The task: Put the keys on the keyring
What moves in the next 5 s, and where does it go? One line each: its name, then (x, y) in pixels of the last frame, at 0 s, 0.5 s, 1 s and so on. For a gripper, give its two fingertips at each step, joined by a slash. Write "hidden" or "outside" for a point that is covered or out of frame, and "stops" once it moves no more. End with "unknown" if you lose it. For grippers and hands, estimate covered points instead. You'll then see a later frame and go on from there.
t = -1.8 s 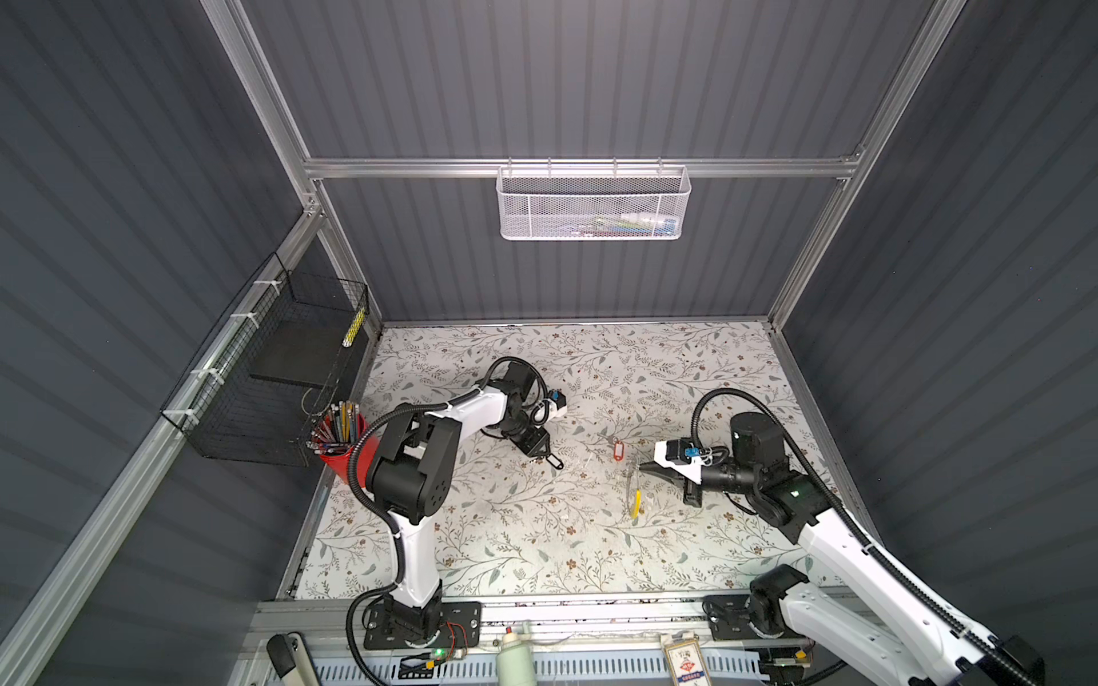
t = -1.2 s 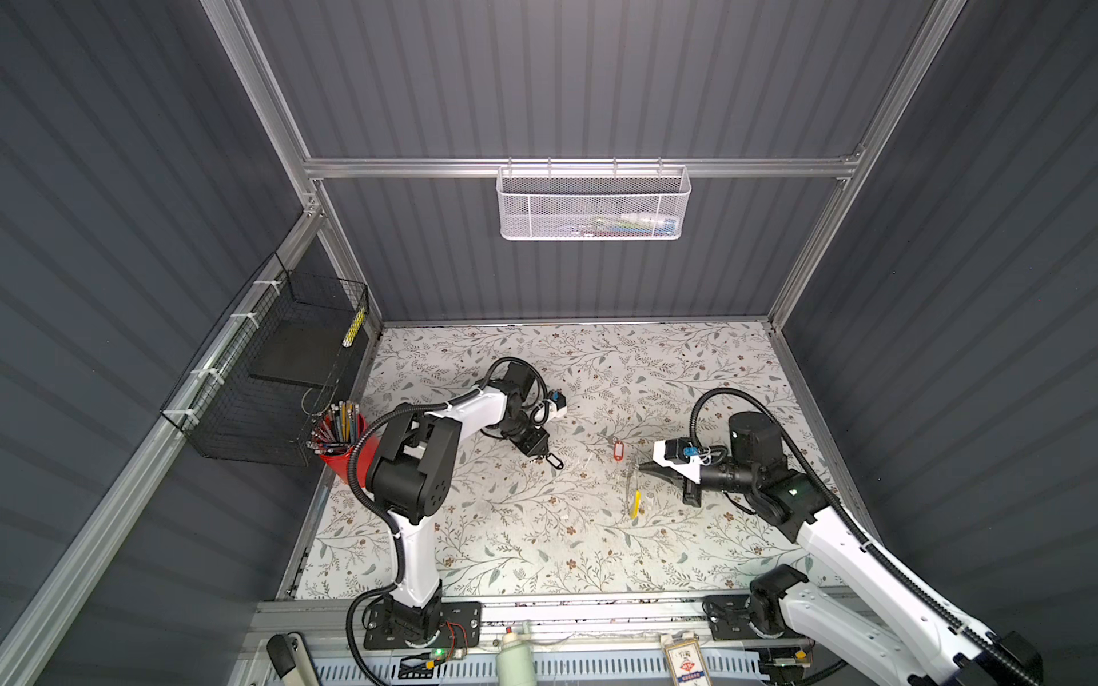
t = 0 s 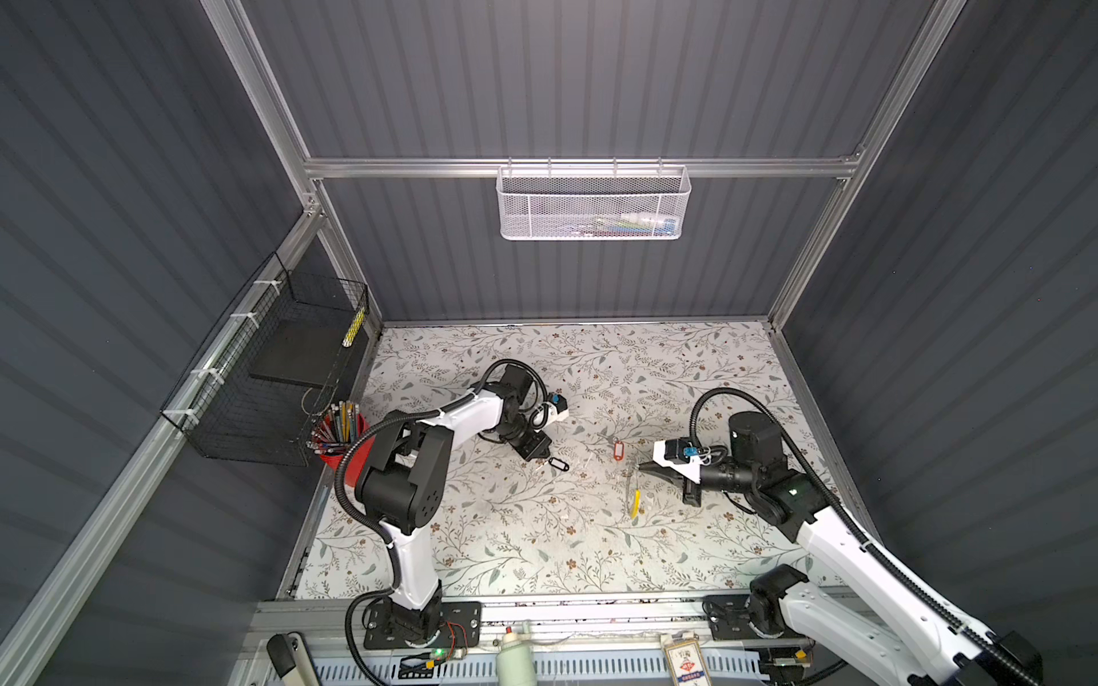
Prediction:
large keyring with yellow sleeve: (633, 492) (632, 492) (631, 492) (632, 492) (633, 491) (632, 490) (631, 489) (631, 470) (618, 470) stops
key with black tag: (558, 463) (560, 465) (561, 468) (562, 468) (563, 467) (563, 464) (563, 461) (575, 430) (599, 418) (611, 430) (613, 438)
robot's left gripper: (548, 456)/(548, 456) (552, 461)/(552, 461) (552, 463)/(552, 463) (549, 464)/(553, 467) (549, 466)/(553, 469) (551, 468)/(552, 468) (557, 459)/(557, 459) (575, 426)/(575, 426) (597, 412)/(597, 412) (611, 422)/(611, 422) (610, 430)/(610, 430)
robot's right gripper: (639, 466)/(639, 466) (638, 466)/(638, 466) (638, 467)/(638, 467) (637, 466)/(638, 465) (637, 466)/(638, 465) (637, 466)/(637, 465) (637, 464)/(637, 463) (637, 442)/(637, 442) (624, 441)/(624, 441) stops

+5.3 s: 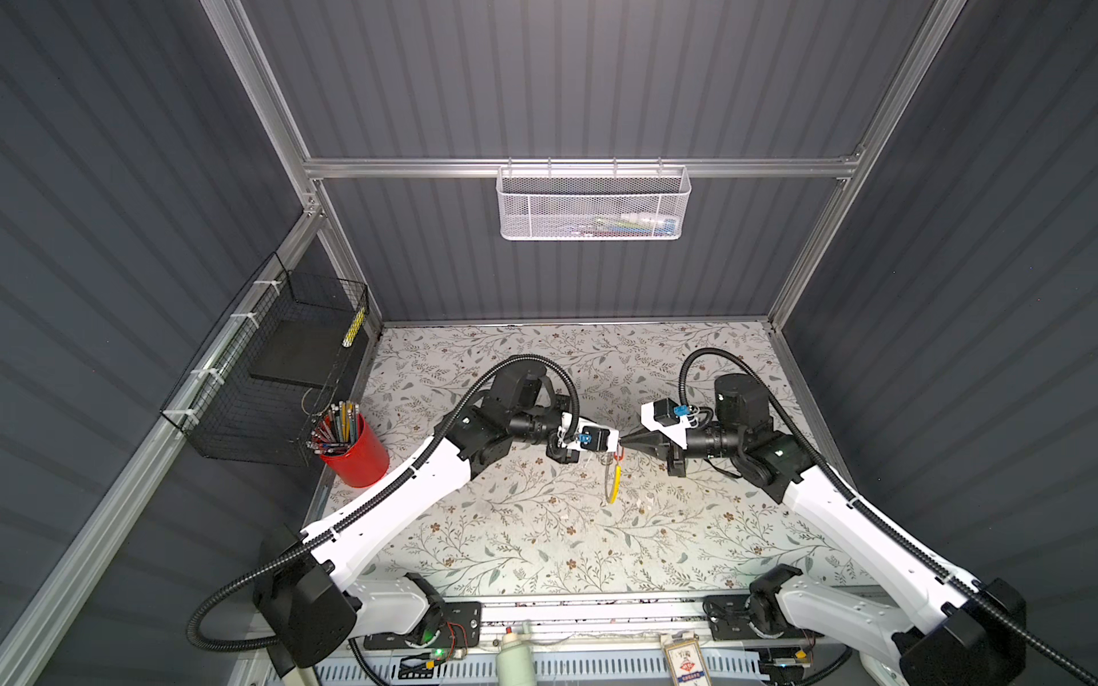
large keyring with yellow sleeve: (612, 473) (618, 473) (627, 473) (629, 470) (624, 474) (619, 478) (620, 481) (623, 480) (626, 474) (633, 465) (628, 457)
robot's left gripper: (614, 434)/(614, 434) (614, 438)/(614, 439) (615, 441)/(615, 441) (615, 438)/(615, 439) (615, 441)/(615, 441) (618, 443)/(618, 443) (618, 448)/(618, 448) (618, 446)/(618, 446) (617, 445)/(617, 445) (616, 431)/(614, 453) (617, 401)/(619, 426)

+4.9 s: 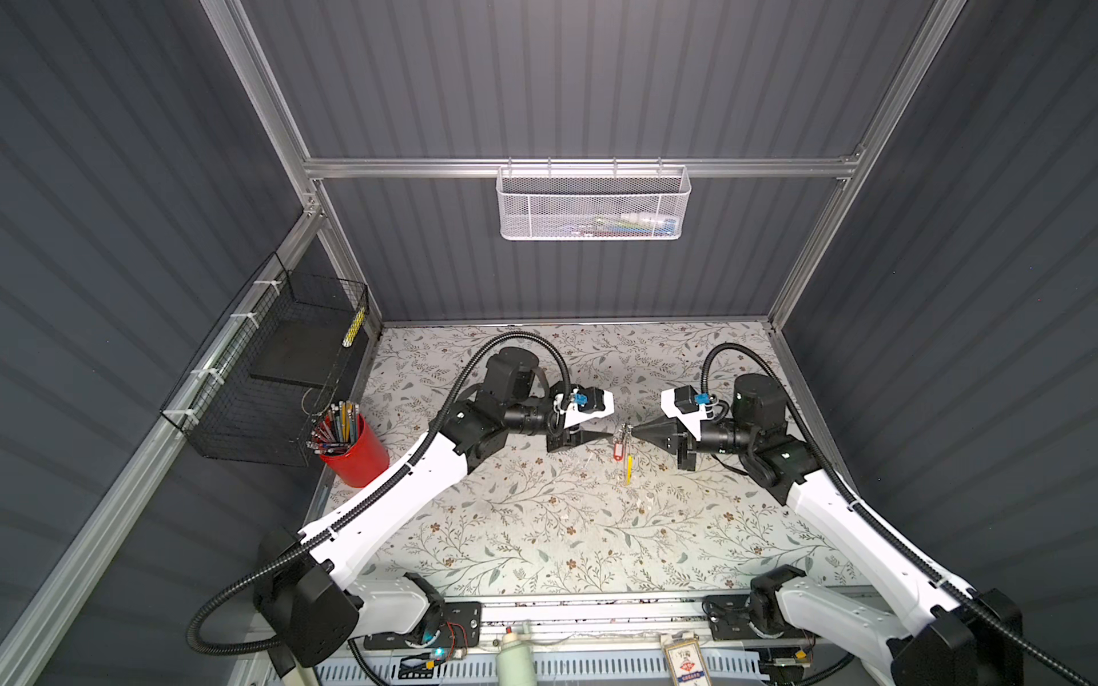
robot's left gripper: (609, 408)/(611, 435) (626, 412)/(627, 432) (629, 416)/(629, 428) (632, 426)/(632, 426) (634, 417)/(634, 417) (634, 434)/(634, 434) (634, 432)/(634, 436) (618, 415)/(623, 440) (625, 418)/(627, 423) (630, 416)/(631, 420) (622, 405)/(629, 424)
robot's right gripper: (632, 431)/(633, 431) (635, 426)/(635, 426) (633, 427)/(633, 427) (633, 427)/(633, 426) (641, 434)/(645, 420) (635, 436)/(637, 429) (634, 433)/(634, 433) (632, 428)/(632, 427) (633, 415)/(633, 415) stops

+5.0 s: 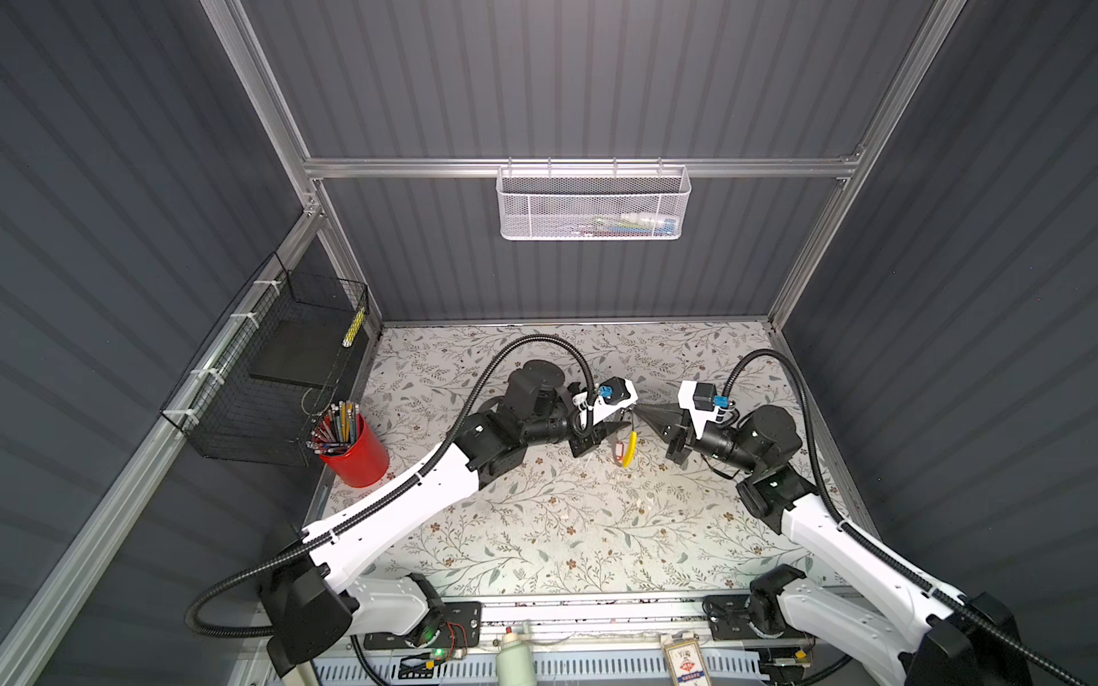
large keyring with yellow sleeve: (626, 437) (615, 443) (635, 446) (617, 444) (620, 445) (618, 458) (631, 460) (624, 453) (622, 457) (626, 456) (630, 448)
robot's left gripper: (622, 405)/(629, 424) (617, 401)/(622, 418) (626, 415)/(628, 426) (629, 415)/(629, 415) (628, 426)/(628, 426) (628, 433)/(628, 433) (626, 431)/(626, 431) (628, 432)/(628, 433) (628, 433)/(628, 433) (627, 432)/(627, 432) (621, 411)/(625, 440)
robot's right gripper: (634, 408)/(635, 408) (631, 416)/(631, 416) (630, 419)/(630, 418) (630, 426)/(634, 411) (642, 426)/(645, 417) (635, 433)/(637, 424) (642, 435)/(645, 424) (635, 435)/(637, 425) (633, 431)/(633, 429) stops

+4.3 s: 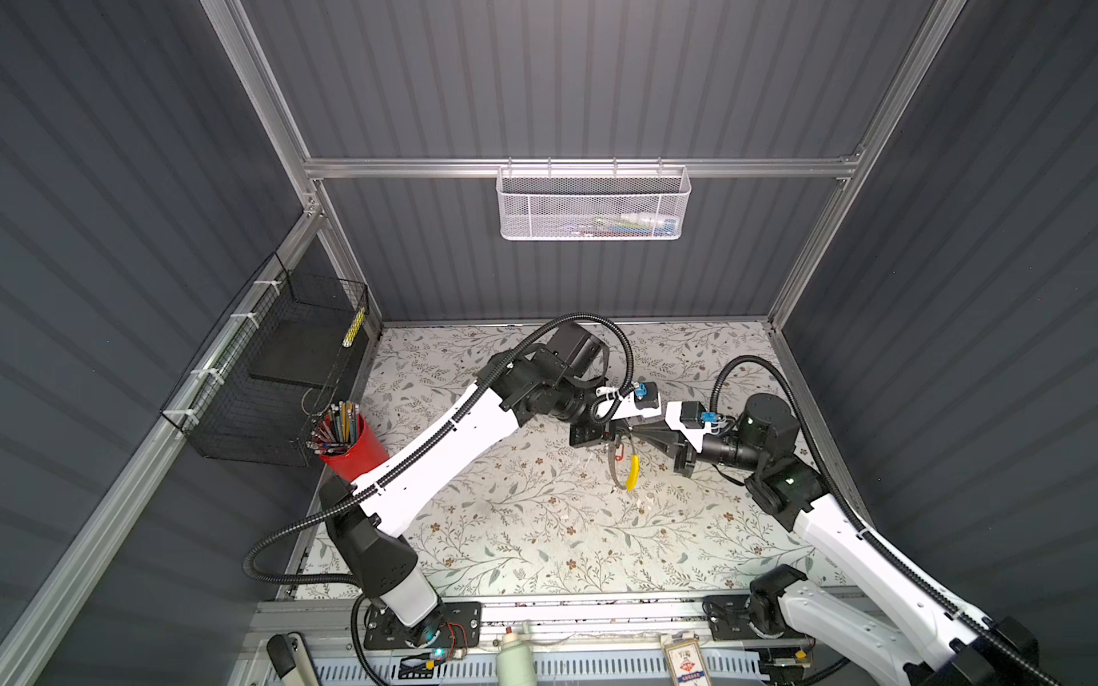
large keyring with yellow sleeve: (624, 460) (628, 452) (632, 444) (633, 437) (629, 429) (636, 423) (636, 422) (637, 419) (655, 412) (643, 426) (630, 441)
key with black tag: (619, 439) (623, 433) (627, 427) (630, 419) (634, 409) (637, 404) (637, 401) (639, 398) (647, 393) (637, 402) (626, 411)
robot's left gripper: (628, 432)/(628, 432) (628, 421)/(629, 442) (615, 409)/(622, 435) (619, 403)/(628, 424) (630, 408)/(635, 420) (633, 399)/(641, 415) (637, 401)/(641, 407) (637, 402)/(637, 403) (641, 400)/(649, 417) (594, 373)/(607, 393) (621, 397)/(625, 413)
robot's right gripper: (632, 431)/(632, 429) (631, 427)/(631, 426) (633, 418)/(633, 418) (637, 409)/(637, 408) (642, 399)/(642, 398) (643, 394)/(643, 393) (643, 391)/(643, 391) (643, 389)/(643, 389) (649, 382)/(649, 382) (644, 392)/(645, 392) (634, 407)/(634, 407)

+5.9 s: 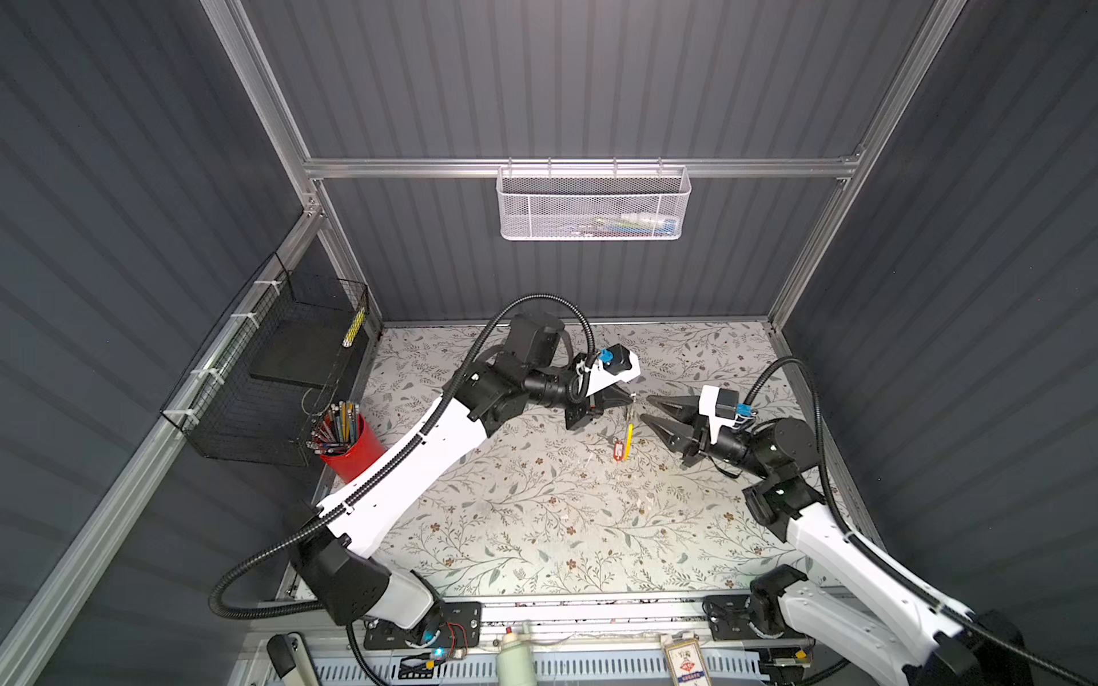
large keyring with yellow sleeve: (628, 430) (630, 443) (641, 455) (647, 456) (624, 434) (633, 430) (628, 422) (640, 422) (637, 403) (629, 405) (628, 425)
key with black tag: (624, 417) (624, 428) (632, 436) (638, 436) (637, 427) (637, 412) (635, 404) (639, 395) (643, 390) (633, 402) (619, 418)
robot's left gripper: (630, 401)/(631, 401) (638, 421)/(638, 421) (636, 426)/(636, 426) (638, 425)/(638, 426) (611, 397)/(618, 423) (626, 401)/(633, 421) (636, 406)/(640, 416) (641, 400)/(641, 401) (642, 393)/(648, 406) (596, 373)/(605, 394) (617, 394)/(620, 411)
robot's right gripper: (640, 416)/(647, 399) (647, 424)/(651, 412) (645, 425)/(649, 416) (645, 423)/(645, 422) (645, 416)/(645, 416) (645, 399)/(645, 398) (642, 395)/(642, 395) (642, 384)/(642, 384) (646, 377)/(646, 377) (636, 392)/(636, 392) (627, 406)/(627, 406)

